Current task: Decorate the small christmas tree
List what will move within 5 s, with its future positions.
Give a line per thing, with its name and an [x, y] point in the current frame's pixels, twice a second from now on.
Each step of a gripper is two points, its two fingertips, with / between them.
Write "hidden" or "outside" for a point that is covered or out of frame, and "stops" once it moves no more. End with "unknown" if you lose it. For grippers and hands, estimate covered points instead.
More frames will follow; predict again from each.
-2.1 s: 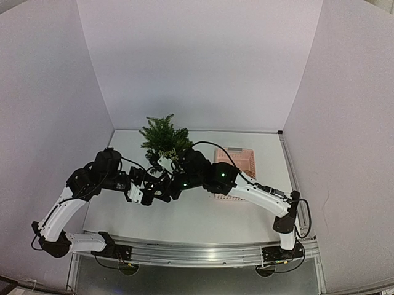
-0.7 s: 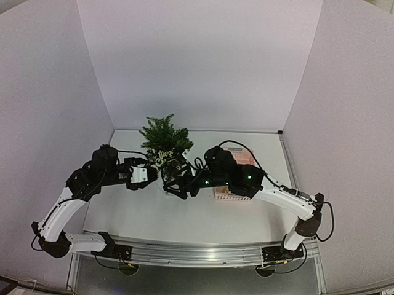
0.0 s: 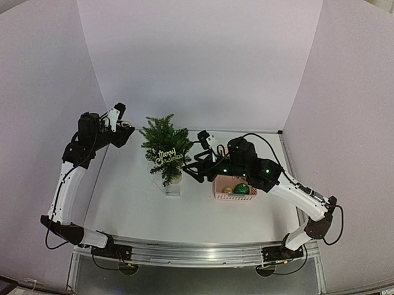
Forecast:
shiny gold bauble: [126, 127] [128, 121] [133, 116] [133, 112] [133, 120] [131, 124] [132, 128] [133, 133] [134, 135] [135, 136] [143, 146]
left gripper: [135, 128]/[131, 125] [136, 121]/[133, 119] [141, 114]/[138, 113] [141, 110]/[138, 108] [141, 118]/[138, 117] [138, 122]/[136, 120] [139, 126]/[136, 125] [140, 131]/[138, 130] [141, 133]/[139, 131] stops
right gripper: [183, 169]/[183, 167] [189, 158]/[189, 157] [191, 152]/[191, 150] stops

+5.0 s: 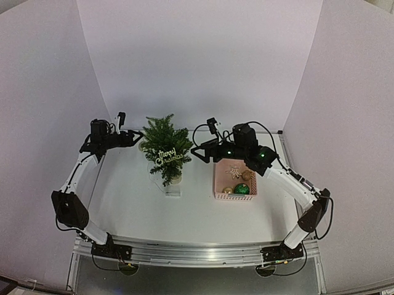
brown twine ball ornament: [247, 176] [247, 176] [247, 176] [247, 176] [247, 176] [246, 176] [245, 174] [241, 157] [225, 144] [187, 154] [167, 169]
left gripper: [143, 135]/[141, 132] [142, 135]/[140, 132] [137, 134]/[127, 129] [136, 139]/[124, 135] [135, 141]/[124, 138] [135, 141]/[123, 138] [136, 141]/[123, 138] [136, 141]/[124, 137] [138, 147]/[126, 132] [152, 170]/[149, 145] [165, 181]/[164, 160]
right gripper: [191, 152]/[191, 150] [202, 146]/[202, 145] [230, 148]/[231, 145] [234, 162]/[236, 160] [236, 171]/[240, 168] [239, 177]/[247, 172] [240, 177]/[247, 171] [236, 159]/[242, 155] [219, 144]/[223, 140] [181, 154]/[185, 149] [160, 168]/[164, 164]

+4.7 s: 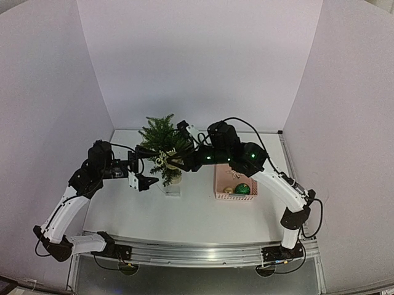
brown twine ball ornament: [173, 162] [164, 172] [163, 172] [162, 171] [160, 163] [158, 154] [159, 155] [160, 156] [160, 159] [161, 157] [160, 154]
left gripper: [159, 179]/[159, 154] [167, 181]/[166, 162] [167, 180]/[166, 163] [167, 178]/[165, 164] [167, 170]/[164, 160] [166, 159]/[163, 154] [167, 160]/[163, 155] [167, 161]/[164, 156] [163, 166]/[160, 154] [166, 160]/[157, 152] [167, 157]/[157, 149]
right gripper: [167, 162]/[171, 157] [157, 171]/[161, 167] [156, 173]/[160, 167] [155, 174]/[158, 168] [163, 173]/[166, 165] [174, 172]/[178, 160] [172, 167]/[177, 160] [173, 164]/[176, 161] [174, 160]/[176, 157] [165, 162]/[166, 158] [164, 161]/[165, 157]

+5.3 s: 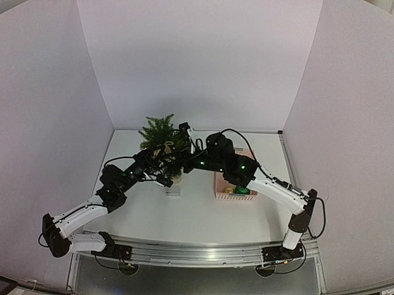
brown twine ball ornament: [159, 153] [158, 153] [158, 154] [157, 155] [160, 157] [162, 159] [155, 140] [150, 143] [138, 143] [125, 144] [123, 146]
left gripper: [166, 156]/[156, 148] [164, 156]/[155, 147] [163, 157]/[156, 147] [163, 158]/[158, 148] [165, 160]/[158, 150] [167, 161]/[159, 152] [160, 145]/[153, 134] [157, 148]/[153, 141] [146, 146]/[142, 143] [132, 144]/[129, 142] [130, 145]/[127, 144]
right gripper: [165, 159]/[166, 155] [162, 159]/[163, 155] [161, 160]/[162, 157] [161, 161]/[162, 157] [161, 161]/[163, 155] [161, 160]/[163, 152] [164, 160]/[165, 157] [175, 160]/[179, 153] [179, 163]/[183, 157] [185, 164]/[186, 160] [202, 154]/[203, 151]

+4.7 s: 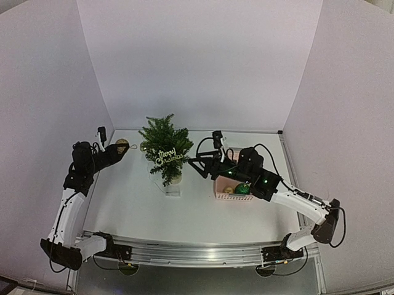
brown twine ball ornament: [122, 146] [124, 147] [127, 149] [135, 152] [136, 153] [129, 152] [135, 149] [134, 147] [135, 151] stops
left gripper: [129, 145]/[126, 143] [130, 145]/[127, 144] [133, 147]/[130, 146] [141, 151]/[138, 149] [142, 153]/[139, 152] [136, 152]/[133, 150] [142, 149]/[139, 147] [141, 147]/[138, 146] [143, 151]/[140, 149] stops
right gripper: [188, 162]/[189, 159] [209, 150]/[210, 147] [210, 148]/[211, 146] [208, 150]/[209, 148] [208, 150]/[209, 149] [207, 150]/[209, 148] [206, 150]/[207, 148] stops

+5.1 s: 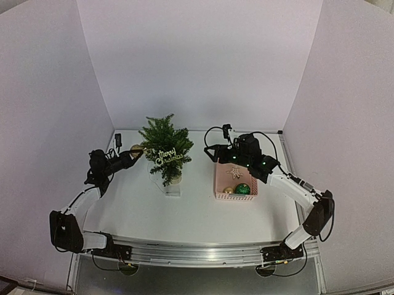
brown twine ball ornament: [137, 151] [137, 153] [138, 153] [141, 154] [141, 155] [139, 151] [140, 152] [140, 152] [141, 154] [145, 161] [147, 164]

